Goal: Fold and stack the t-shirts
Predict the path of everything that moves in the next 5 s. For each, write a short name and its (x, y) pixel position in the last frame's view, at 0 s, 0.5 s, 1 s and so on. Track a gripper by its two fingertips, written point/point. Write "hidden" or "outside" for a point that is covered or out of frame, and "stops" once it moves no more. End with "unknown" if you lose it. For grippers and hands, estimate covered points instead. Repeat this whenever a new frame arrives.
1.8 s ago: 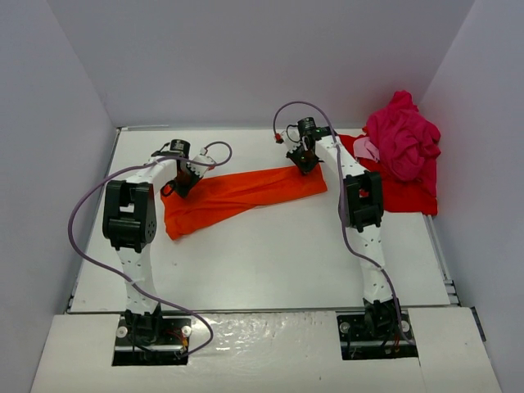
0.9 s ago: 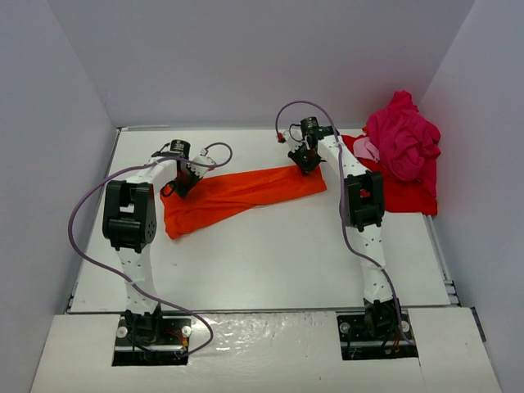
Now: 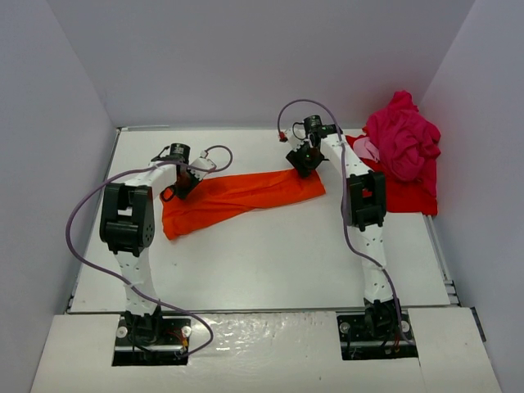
orange t-shirt: (232, 198) (235, 196) (240, 194) (249, 191) (257, 192) (265, 194) (273, 197) (259, 215) (249, 232) stops
left gripper: (180, 199)/(183, 200) (181, 200)/(184, 201) (182, 200)/(186, 201) (185, 199)/(188, 199) (186, 199)/(190, 199) (188, 203)/(192, 203) (190, 207)/(194, 207) (174, 190)/(178, 190) (166, 182)/(170, 182) (183, 197)/(187, 197) (201, 200)/(204, 200)
right gripper: (302, 177)/(307, 175) (307, 172)/(311, 171) (313, 169)/(317, 168) (319, 169)/(322, 168) (322, 175)/(325, 174) (328, 193)/(332, 192) (334, 211)/(338, 209) (309, 260)/(311, 257) (284, 284)/(284, 279) (302, 243)/(306, 236) (328, 205)/(336, 197)

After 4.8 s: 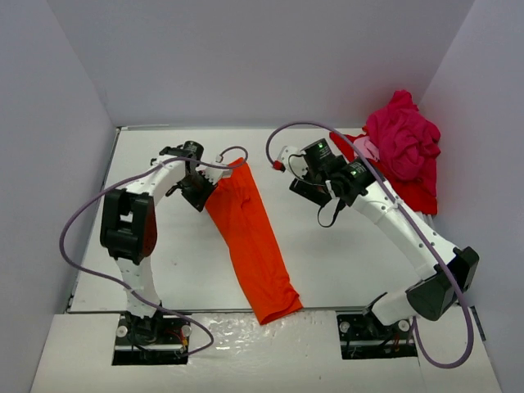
orange t-shirt: (251, 237) (247, 230) (245, 216) (246, 213) (246, 213) (248, 207) (255, 185) (247, 199) stops
left gripper: (198, 210)/(201, 210) (204, 189)/(208, 188) (211, 167)/(217, 170) (209, 168)/(219, 174) (214, 203)/(218, 203) (236, 207)/(240, 207) (244, 185)/(248, 185) (237, 202)/(241, 202) (238, 188)/(250, 189) (224, 256)/(232, 258) (223, 278)/(223, 287)
right gripper: (322, 205)/(329, 198) (335, 205)/(344, 197) (338, 205)/(348, 195) (341, 202)/(351, 193) (351, 195)/(363, 187) (354, 195)/(366, 187) (353, 194)/(365, 187) (353, 195)/(365, 188) (355, 193)/(368, 186) (367, 176)/(380, 171) (369, 175)/(382, 171)

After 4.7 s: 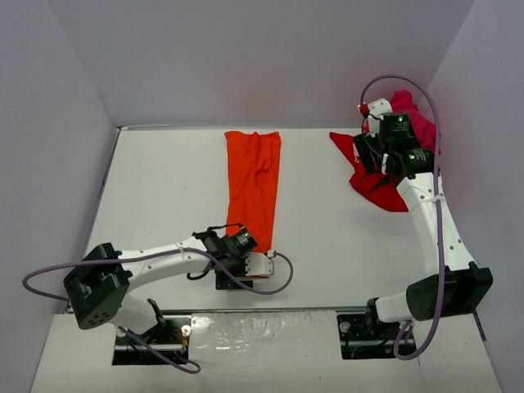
orange t-shirt: (251, 201) (251, 201) (253, 204) (253, 217) (251, 215) (251, 209) (251, 206) stops
left gripper: (218, 278)/(218, 287) (228, 277)/(228, 286) (233, 280)/(233, 284) (233, 274)/(233, 278) (228, 246)/(230, 249) (233, 215)/(236, 217) (236, 199)/(242, 208) (226, 186)/(233, 196) (226, 204)/(238, 213) (238, 212)/(245, 215) (239, 212)/(242, 213)
right gripper: (369, 173)/(382, 169) (368, 177)/(382, 173) (366, 180)/(379, 176) (365, 181)/(378, 177) (364, 183)/(377, 179) (359, 185)/(372, 179) (348, 190)/(360, 183) (338, 194)/(348, 188) (341, 186)/(346, 183) (342, 186)/(346, 184) (343, 192)/(347, 189)

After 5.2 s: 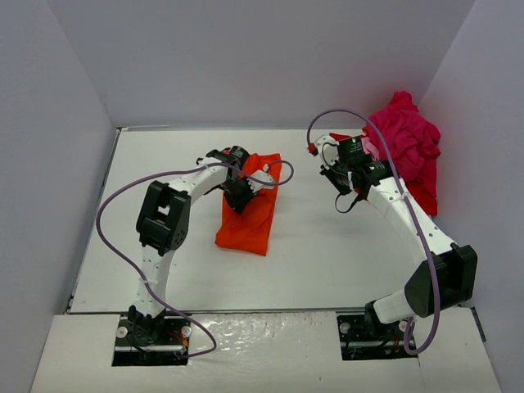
orange t-shirt: (248, 203) (244, 202) (243, 202) (243, 202) (239, 197) (237, 192) (237, 192) (237, 192) (237, 192) (237, 192) (238, 198)
left gripper: (237, 212)/(240, 213) (230, 200)/(240, 207) (224, 186)/(229, 189) (241, 227)/(245, 227) (246, 228)/(249, 226) (245, 215)/(249, 213) (223, 159)/(234, 159) (218, 213)/(224, 210) (221, 243)/(224, 245) (223, 254)/(225, 257) (222, 251)/(224, 254)
right gripper: (343, 194)/(347, 192) (342, 192)/(346, 190) (349, 187)/(353, 185) (362, 182)/(367, 180) (364, 181)/(368, 179) (362, 182)/(366, 179) (363, 176)/(368, 174) (363, 179)/(367, 176) (339, 162)/(346, 159) (289, 172)/(296, 170) (267, 195)/(272, 192)

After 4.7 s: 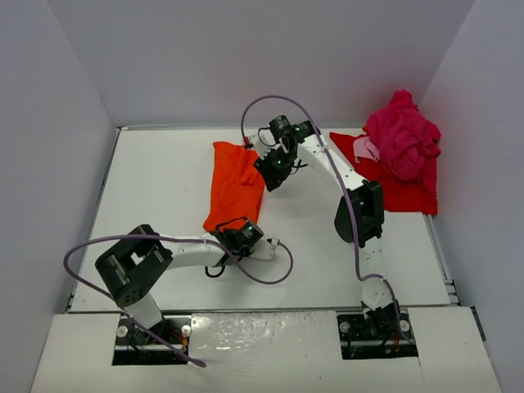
orange t-shirt: (237, 191) (238, 203) (240, 214) (243, 214) (244, 211) (245, 206) (246, 199) (247, 194) (247, 194) (246, 193) (229, 183)
left gripper: (224, 252)/(226, 255) (221, 250)/(222, 253) (218, 247)/(219, 251) (230, 231)/(232, 234) (236, 209)/(238, 213) (224, 202)/(230, 206) (210, 194)/(219, 200) (204, 186)/(217, 192) (227, 184)/(238, 189) (252, 203)/(259, 205) (247, 207)/(252, 207)
right gripper: (269, 190)/(274, 188) (266, 198)/(271, 196) (264, 205)/(268, 204) (288, 174)/(292, 171) (317, 159)/(321, 157) (325, 164)/(332, 160) (333, 170)/(343, 166) (338, 177)/(349, 172) (335, 182)/(347, 177) stops

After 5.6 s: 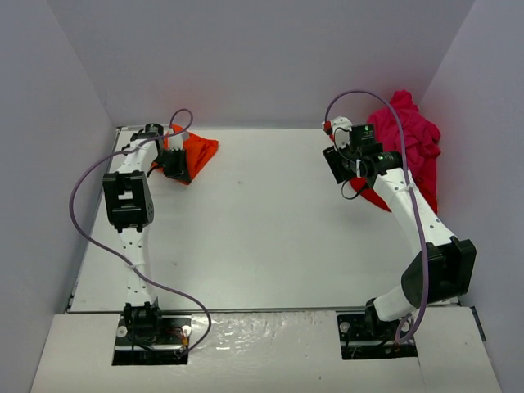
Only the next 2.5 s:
orange t-shirt: (183, 155) (181, 156) (180, 157) (161, 153) (133, 150) (126, 153)
left gripper: (186, 182)/(190, 181) (206, 170)/(212, 170) (212, 163)/(218, 163) (183, 160)/(189, 160) (152, 158)/(158, 156) (140, 158)/(147, 156)

